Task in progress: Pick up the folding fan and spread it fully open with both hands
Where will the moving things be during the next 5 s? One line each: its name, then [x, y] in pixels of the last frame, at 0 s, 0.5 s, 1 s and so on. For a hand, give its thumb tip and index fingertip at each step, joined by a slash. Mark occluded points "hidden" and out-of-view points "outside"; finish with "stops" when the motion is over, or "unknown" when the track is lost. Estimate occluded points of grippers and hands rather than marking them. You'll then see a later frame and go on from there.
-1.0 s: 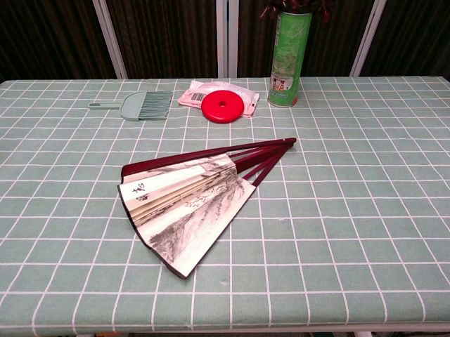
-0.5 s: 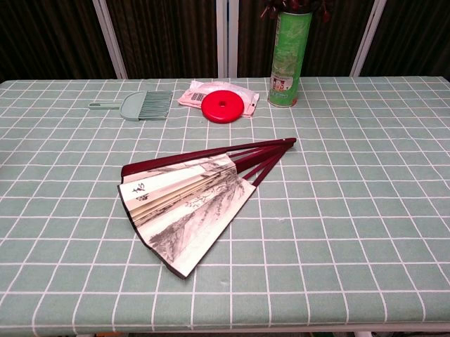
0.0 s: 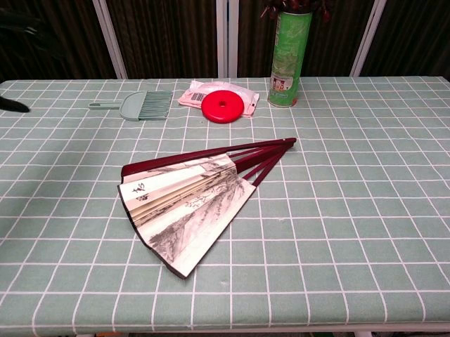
paper folding fan with dark red ribs: [195, 197] [195, 197] [195, 197] [195, 198] [191, 203] [167, 182] [131, 110] [137, 67] [153, 61] [161, 62] [191, 65]
left robot hand: [29, 110]/[63, 56] [160, 135]/[189, 99] [177, 154]/[200, 129] [181, 167]/[200, 145] [184, 175]/[196, 154] [172, 146]/[176, 126] [136, 68]/[137, 42] outside outside [90, 1]/[95, 0] [94, 28]/[95, 8]
right robot hand: outside outside outside outside outside outside [445, 172]/[396, 122] [382, 151]/[340, 106] [294, 118]/[279, 79] [277, 80]/[275, 55] [326, 29]/[320, 21]

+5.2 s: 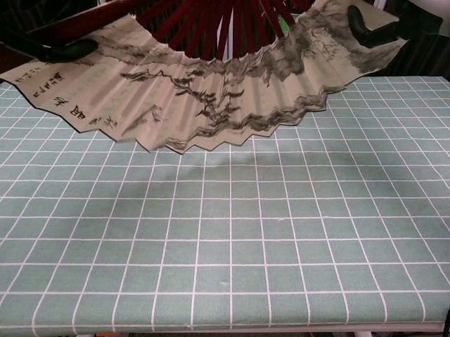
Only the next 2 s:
paper folding fan with dark red ribs: [207, 67] [225, 70] [227, 109] [221, 162] [217, 179]
left robot hand: [97, 45]/[95, 14] [104, 69]/[109, 41] [107, 131]/[140, 96] [107, 178]/[174, 120] [108, 173]/[167, 100]
right robot hand: [352, 7]/[345, 4] [382, 10]/[369, 4] [373, 68]/[359, 34] [386, 120]/[358, 55] [416, 147]/[389, 60]

